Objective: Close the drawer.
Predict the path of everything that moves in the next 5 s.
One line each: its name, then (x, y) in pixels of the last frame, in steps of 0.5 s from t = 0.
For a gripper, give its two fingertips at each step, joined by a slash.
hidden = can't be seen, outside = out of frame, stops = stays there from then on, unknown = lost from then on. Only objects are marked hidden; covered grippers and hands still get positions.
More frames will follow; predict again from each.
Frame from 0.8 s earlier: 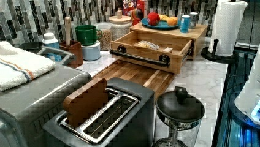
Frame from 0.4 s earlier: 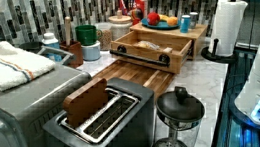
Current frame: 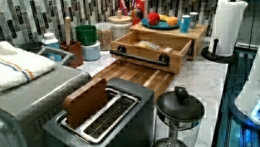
wooden drawer with black handle: (152, 50) (152, 50) (152, 50) (152, 50) (152, 50) (153, 49) (156, 47) (161, 43) (164, 40) (165, 39) (166, 38)
black robot gripper: (127, 11)/(134, 9) (119, 18)/(136, 16) (115, 41)/(134, 38) (129, 62)/(133, 60) (128, 71)/(130, 69) (138, 67)/(140, 66) (133, 58)/(135, 57) (141, 51)/(143, 49) (146, 46)/(148, 45) stops

